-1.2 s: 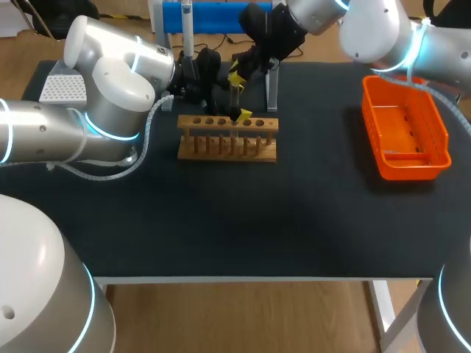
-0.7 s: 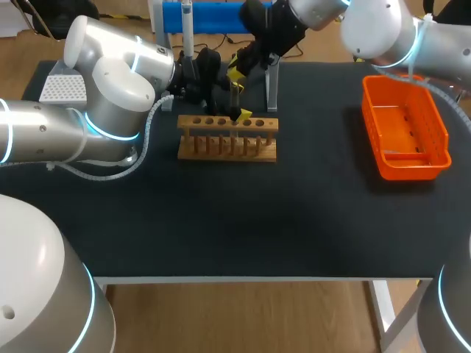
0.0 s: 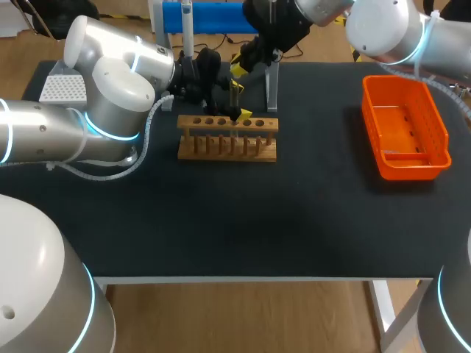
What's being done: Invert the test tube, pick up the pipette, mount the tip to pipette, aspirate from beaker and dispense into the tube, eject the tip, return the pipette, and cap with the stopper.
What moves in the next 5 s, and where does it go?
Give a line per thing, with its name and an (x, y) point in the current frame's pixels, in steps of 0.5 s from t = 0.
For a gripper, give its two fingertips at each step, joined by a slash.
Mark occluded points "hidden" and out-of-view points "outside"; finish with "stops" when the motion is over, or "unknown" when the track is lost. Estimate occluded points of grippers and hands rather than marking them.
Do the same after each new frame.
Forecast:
small white stopper: (235, 68) (233, 72) (233, 76) (233, 78) stops
robot's right gripper: (231, 74)/(231, 69) (229, 77)/(229, 73) (229, 81)/(229, 76) (228, 85)/(229, 80) (230, 94)/(231, 85) (231, 95)/(233, 72) (241, 87)/(241, 71) (241, 76)/(241, 76) (235, 74)/(235, 74) (228, 71)/(228, 71) (227, 73)/(227, 73)

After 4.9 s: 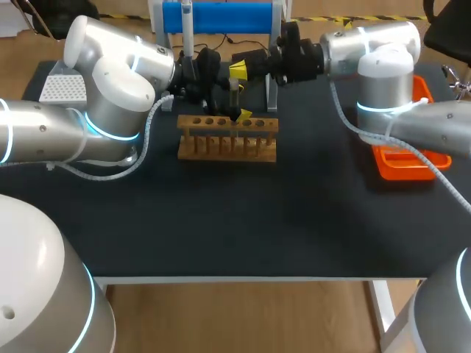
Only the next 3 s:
robot's right gripper: (227, 72)/(227, 72) (227, 75)/(227, 75) (226, 78)/(226, 78) (229, 77)/(229, 77) (234, 72)/(234, 70) (258, 79)/(256, 63) (270, 87)/(268, 66)

